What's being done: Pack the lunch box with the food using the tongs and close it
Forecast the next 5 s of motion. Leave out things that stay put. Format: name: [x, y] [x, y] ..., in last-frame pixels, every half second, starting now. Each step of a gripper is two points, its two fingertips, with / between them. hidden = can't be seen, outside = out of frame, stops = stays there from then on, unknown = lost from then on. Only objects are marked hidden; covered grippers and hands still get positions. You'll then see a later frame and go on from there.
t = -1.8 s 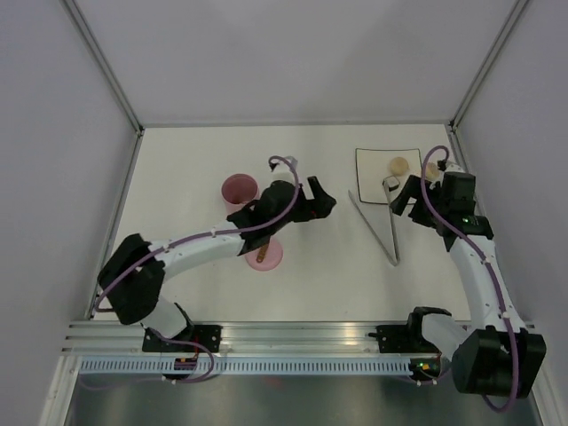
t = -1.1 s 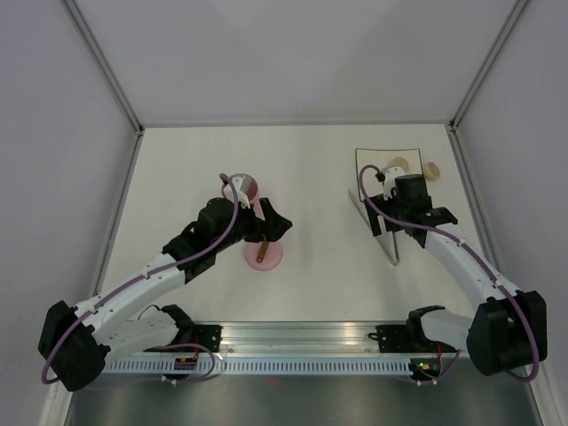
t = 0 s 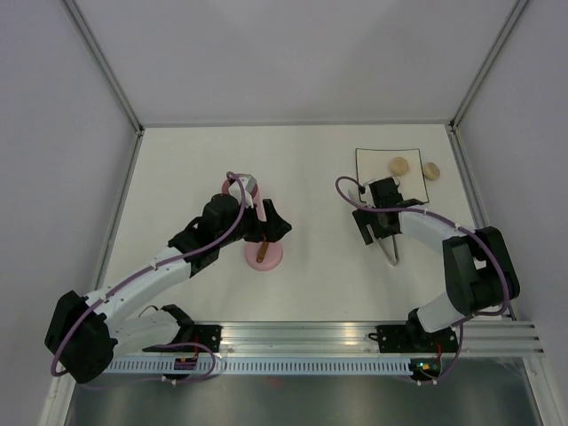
metal tongs: [380, 222] [377, 221] [375, 220] [378, 208] [383, 193] [399, 177] [432, 174] [439, 174] [436, 176] stops
robot's left gripper: [266, 224]/[290, 226] [265, 224]/[289, 225] [264, 225]/[288, 227] [263, 225]/[287, 226] [261, 223]/[285, 225] [261, 223]/[285, 225] [260, 225]/[284, 227] [256, 229]/[281, 230] [253, 227]/[278, 229] stops
robot's right gripper: [369, 238]/[394, 227] [369, 234]/[390, 225] [370, 231]/[385, 226] [367, 225]/[377, 222] [370, 211]/[382, 210] [397, 176]/[410, 180] [435, 177]/[448, 185] [428, 178]/[442, 187] [424, 180]/[439, 189] [422, 185]/[436, 193] [421, 179]/[436, 188]

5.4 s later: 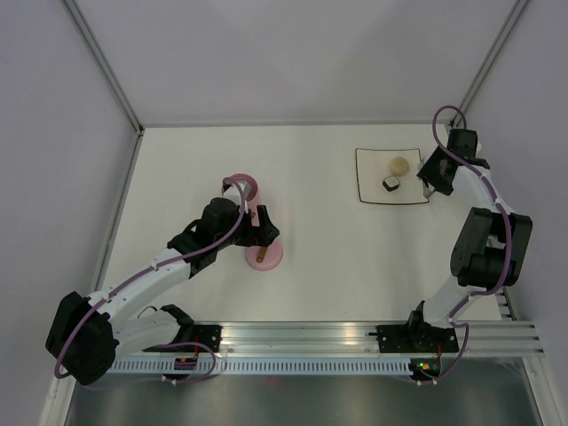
metal tongs: [433, 175] [435, 176] [425, 154] [371, 143] [280, 184] [270, 193] [259, 201] [259, 200] [343, 152] [397, 194] [404, 214]
round beige bun: hidden hidden hidden [366, 118] [260, 159] [250, 174] [240, 189] [239, 202] stops
robot's left gripper: [252, 229]/[277, 231] [252, 229]/[277, 231] [254, 211]/[280, 215] [213, 189]/[242, 186] [169, 205]/[199, 195] [164, 212]/[194, 201] [166, 212]/[196, 201] [168, 213]/[198, 202] [169, 213]/[199, 202] [174, 211]/[204, 202] [178, 213]/[207, 204]
robot's right gripper: [422, 178]/[437, 188] [431, 182]/[438, 187] [436, 172]/[436, 172] [373, 147]/[373, 147] [267, 199]/[267, 199] [258, 207]/[258, 207] [256, 208]/[262, 206] [256, 206]/[264, 204] [327, 148]/[333, 149] [401, 200]/[407, 203] [394, 220]/[399, 223]

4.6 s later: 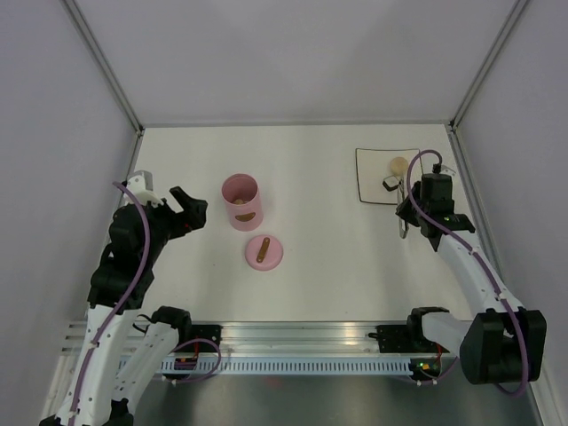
metal tongs: [404, 203] [404, 216] [403, 224] [402, 224] [406, 222] [405, 220] [409, 214] [414, 195] [408, 183] [397, 190] [394, 193]
robot's right gripper: [399, 208]/[404, 211] [395, 219]/[401, 223] [391, 231]/[400, 236] [387, 225]/[408, 235] [386, 228]/[410, 236] [389, 224]/[407, 232] [399, 223]/[411, 229] [406, 200]/[417, 205] [396, 188]/[408, 191] [388, 196]/[402, 199] [389, 199]/[404, 201]

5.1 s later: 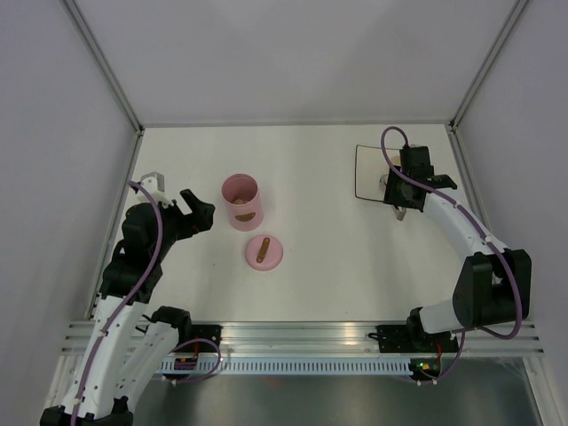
metal tongs: [394, 193] [394, 193] [391, 193] [359, 176] [309, 185] [270, 196] [268, 193] [268, 190] [323, 175] [411, 171] [412, 177]
black and white sushi piece: [388, 181] [388, 181] [386, 180] [348, 156] [291, 166] [247, 180] hidden hidden hidden hidden hidden
robot's left gripper: [184, 214]/[212, 205] [185, 214]/[213, 206] [185, 214]/[214, 206] [182, 214]/[211, 205] [170, 221]/[200, 210] [169, 224]/[198, 212] [169, 224]/[198, 213] [170, 224]/[200, 213] [171, 223]/[200, 212] [175, 220]/[204, 209] [177, 219]/[206, 208]
robot's right gripper: [389, 200]/[404, 202] [389, 197]/[403, 200] [387, 198]/[398, 200] [361, 179]/[372, 180] [282, 203]/[293, 198] [268, 203]/[278, 199] [266, 206]/[279, 200] [265, 201]/[280, 195] [332, 152]/[347, 152] [410, 173]/[424, 178] [410, 168]/[426, 175]

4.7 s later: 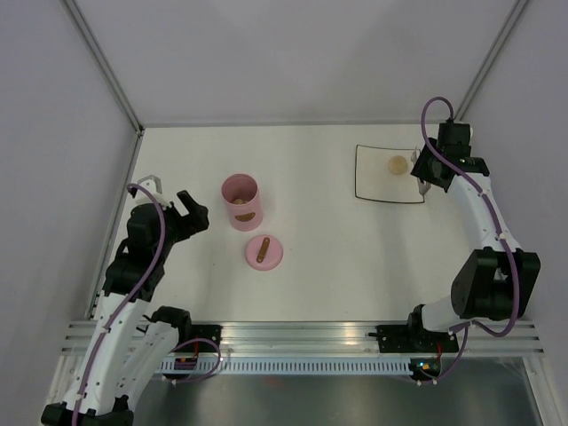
metal tongs: [422, 170] [407, 181] [394, 193] [396, 202] [395, 204] [395, 204] [395, 204] [396, 203] [399, 183] [402, 175] [401, 175]
robot's right gripper: [415, 172]/[429, 177] [408, 169]/[424, 176] [402, 171]/[420, 178] [391, 189]/[414, 196] [383, 202]/[409, 209] [385, 207]/[411, 214] [381, 210]/[407, 218] [385, 213]/[403, 219] [385, 190]/[402, 195] [389, 184]/[406, 189] [393, 182]/[405, 185]

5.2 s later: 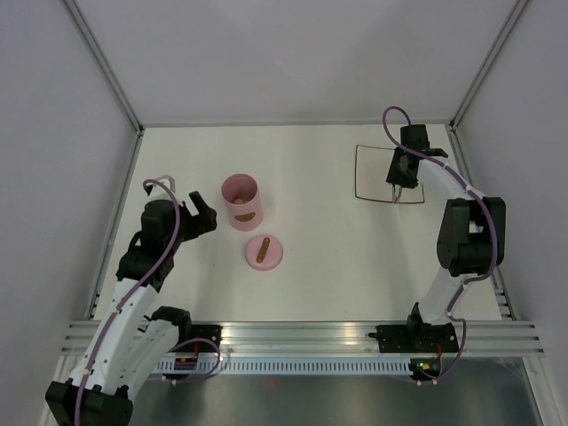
metal tongs: [400, 176] [363, 151] [278, 175] [259, 194] [261, 201] [264, 197] [289, 180] [383, 198] [385, 213] stops
round beige bun: hidden [355, 130] [256, 154] [237, 176] [242, 188] [245, 193] stops
robot's left gripper: [185, 221]/[213, 212] [181, 220]/[210, 210] [172, 224]/[201, 212] [169, 227]/[198, 215] [169, 228]/[198, 215] [169, 228]/[198, 215] [169, 228]/[198, 215] [171, 228]/[200, 216] [172, 227]/[200, 216] [173, 226]/[201, 214] [194, 228]/[220, 223]
robot's right gripper: [392, 182]/[402, 185] [357, 155]/[366, 156] [264, 175]/[272, 172] [259, 201]/[267, 198] [259, 213]/[271, 207] [257, 211]/[273, 205] [282, 176]/[296, 173] [376, 202]/[391, 204] [380, 219]/[396, 223] [374, 224]/[396, 229] [374, 195]/[403, 203]

